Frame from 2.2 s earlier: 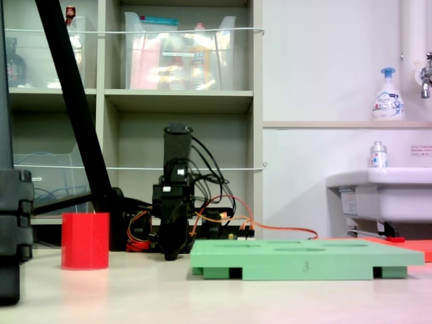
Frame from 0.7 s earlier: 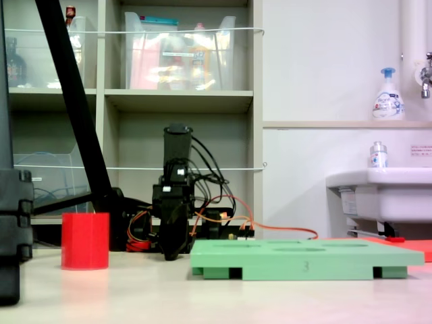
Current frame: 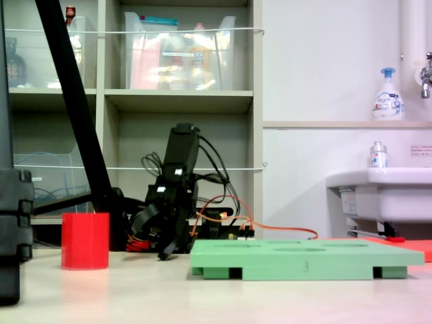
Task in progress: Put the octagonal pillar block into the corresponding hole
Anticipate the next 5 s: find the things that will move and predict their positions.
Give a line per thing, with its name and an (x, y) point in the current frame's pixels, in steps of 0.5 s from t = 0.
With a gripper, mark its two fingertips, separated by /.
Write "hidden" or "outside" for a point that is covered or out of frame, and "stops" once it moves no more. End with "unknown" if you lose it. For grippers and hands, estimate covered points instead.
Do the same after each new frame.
red octagonal pillar block: (85, 241) (85, 241) (85, 241) (85, 241) (85, 241) (85, 241) (85, 241) (86, 240) (87, 239) (96, 221) (130, 188)
black robot gripper: (134, 236)/(162, 258) (132, 215)/(159, 220) (104, 165)/(150, 198) (64, 169)/(131, 203) (47, 191)/(120, 221) (46, 205)/(117, 229) (47, 216)/(115, 234) (51, 222)/(115, 234) (59, 223)/(116, 231) (73, 209)/(126, 215) (111, 179)/(162, 183)

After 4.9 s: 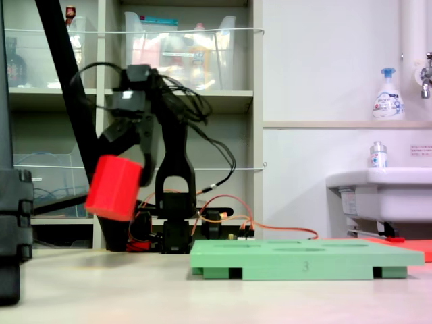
red octagonal pillar block: (113, 188) (198, 187) (238, 198) (274, 207) (292, 211) (291, 212) (292, 217) (298, 222) stops
black robot gripper: (94, 181)/(144, 184) (181, 171)/(230, 176) (216, 188)/(269, 182) (248, 202)/(303, 186) (264, 209)/(319, 188) (263, 209)/(318, 192) (264, 213)/(320, 199) (269, 220)/(327, 207) (269, 221)/(327, 208) (268, 220)/(326, 206) (267, 218)/(325, 208)

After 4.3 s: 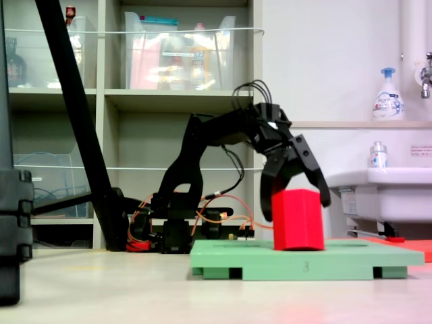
red octagonal pillar block: (298, 222) (298, 222) (298, 222) (298, 221) (284, 212) (282, 213) (290, 218) (291, 213) (292, 208) (299, 221) (303, 226)
black robot gripper: (268, 220)/(326, 205) (268, 219)/(325, 207) (267, 217)/(325, 209) (267, 216)/(324, 211) (257, 204)/(313, 200) (255, 200)/(311, 196) (261, 202)/(319, 196) (263, 196)/(320, 192) (264, 191)/(322, 187) (270, 202)/(329, 198) (276, 209)/(334, 205)

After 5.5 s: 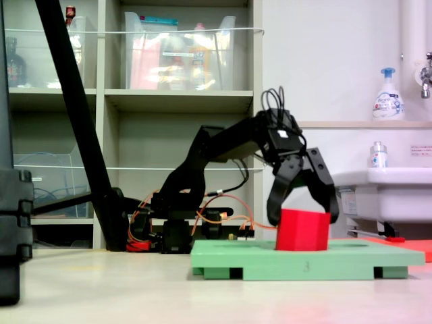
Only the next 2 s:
black robot gripper: (274, 224)/(333, 222) (227, 169)/(305, 183) (217, 131)/(234, 132) (195, 166)/(199, 165) (182, 242)/(186, 242)

